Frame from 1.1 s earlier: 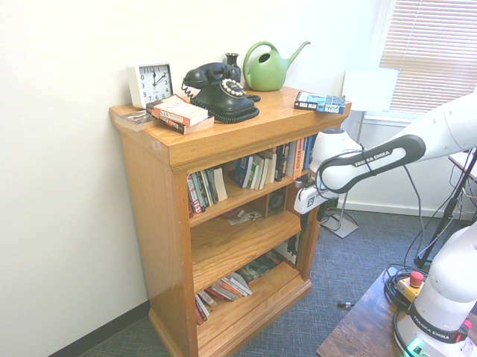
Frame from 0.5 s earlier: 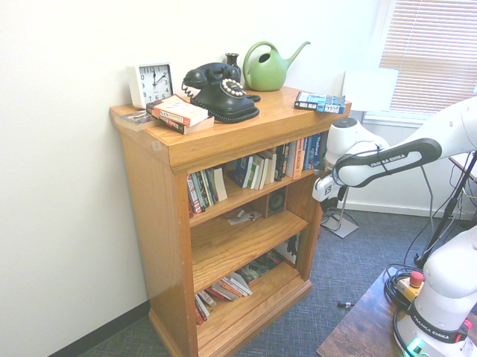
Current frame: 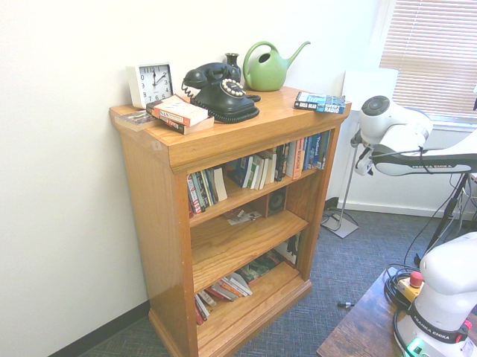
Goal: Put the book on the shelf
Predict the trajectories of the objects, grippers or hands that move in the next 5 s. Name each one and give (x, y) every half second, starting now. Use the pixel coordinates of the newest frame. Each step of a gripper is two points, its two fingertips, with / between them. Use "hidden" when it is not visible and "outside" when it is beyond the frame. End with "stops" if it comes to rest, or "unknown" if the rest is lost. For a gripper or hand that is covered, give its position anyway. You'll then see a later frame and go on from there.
blue paperback book: (320, 103) (320, 103) (320, 103) (320, 103) (320, 103) (320, 103) (320, 103) (320, 103) (323, 103) (328, 103) (340, 108)
robot gripper: (361, 168)/(372, 174) (359, 125)/(367, 144) (353, 104)/(357, 129) (351, 101)/(353, 129) (342, 96)/(343, 123) (335, 94)/(337, 118) (335, 96)/(336, 114) (334, 99)/(335, 111) (337, 99)/(337, 109) (342, 99)/(341, 110) (356, 108)/(352, 117)

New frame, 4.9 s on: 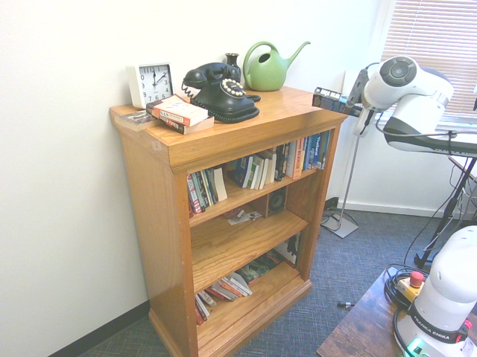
blue paperback book: (338, 103) (349, 132) (324, 164) (288, 182) (270, 181) (257, 182) (255, 180) (250, 178) (245, 178) (240, 178) (235, 180)
robot gripper: (353, 102)/(350, 111) (367, 134)/(361, 141) (342, 168)/(337, 176) (306, 185)/(300, 192) (286, 184)/(280, 190) (272, 185)/(266, 192) (269, 182)/(263, 189) (263, 180)/(257, 187) (258, 179)/(252, 185) (251, 179)/(245, 185) (246, 181)/(240, 187)

